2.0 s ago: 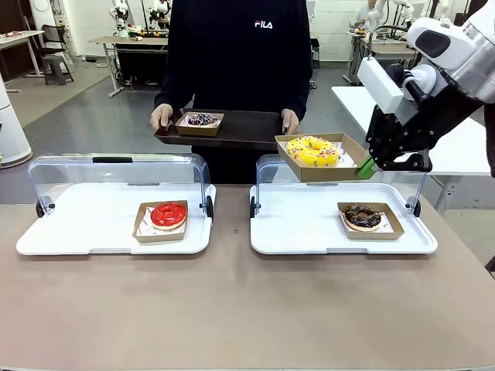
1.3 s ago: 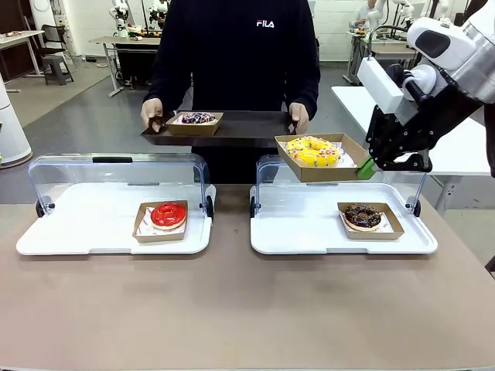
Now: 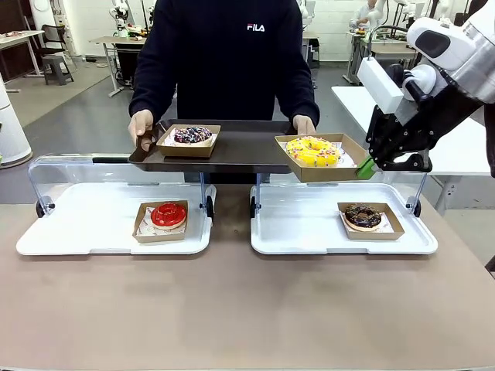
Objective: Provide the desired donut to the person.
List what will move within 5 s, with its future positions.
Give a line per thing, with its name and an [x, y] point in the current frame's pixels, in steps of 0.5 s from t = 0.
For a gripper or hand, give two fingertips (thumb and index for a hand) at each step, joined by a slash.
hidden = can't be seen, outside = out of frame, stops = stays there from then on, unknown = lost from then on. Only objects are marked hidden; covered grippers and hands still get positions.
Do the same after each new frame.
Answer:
yellow sprinkled donut in a paper box: [322, 157] [322, 157] [322, 157] [316, 151] [287, 124] [256, 119] [251, 134] [256, 137] [259, 140] [259, 139] [256, 137]
robot's right gripper: [361, 174]/[361, 175] [361, 174]/[361, 175] [361, 174]/[361, 175] [360, 173]/[360, 174] [310, 129]/[310, 129] [272, 129]/[272, 129] [271, 143]/[271, 143] [273, 129]/[275, 152] stops

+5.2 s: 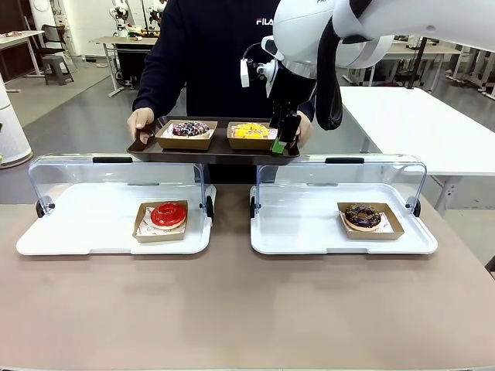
yellow sprinkled donut in a paper box: [255, 135] [283, 121] [311, 107] [339, 93] hidden hidden hidden hidden hidden hidden [405, 128]
dark brown serving tray: [214, 141] [252, 128] [291, 116] [329, 104] [360, 115] [391, 126] [409, 134] stops
sprinkled chocolate donut in a paper box: [186, 134] [232, 124] [278, 113] [324, 102] hidden hidden hidden hidden hidden hidden [425, 144]
human hand on the left: [134, 138]/[145, 143] [193, 128]/[204, 135] [252, 117]/[263, 128] [311, 107]/[322, 120] [362, 120]/[368, 133] [413, 133]/[413, 145] [445, 141]/[441, 153] [446, 141]/[443, 153] [438, 144]/[434, 155] [388, 157]/[383, 166] [338, 170]/[333, 176]
human hand on the right: [298, 134]/[297, 145] [316, 116]/[317, 125] [334, 99]/[337, 106] [352, 82]/[357, 86] outside outside outside outside outside outside [323, 148]/[326, 151]
robot's right gripper: [274, 128]/[276, 151] [273, 128]/[276, 151] [277, 124]/[279, 146] [345, 120]/[349, 146] [394, 147]/[395, 178] [411, 144]/[408, 173] [415, 144]/[411, 172] stops

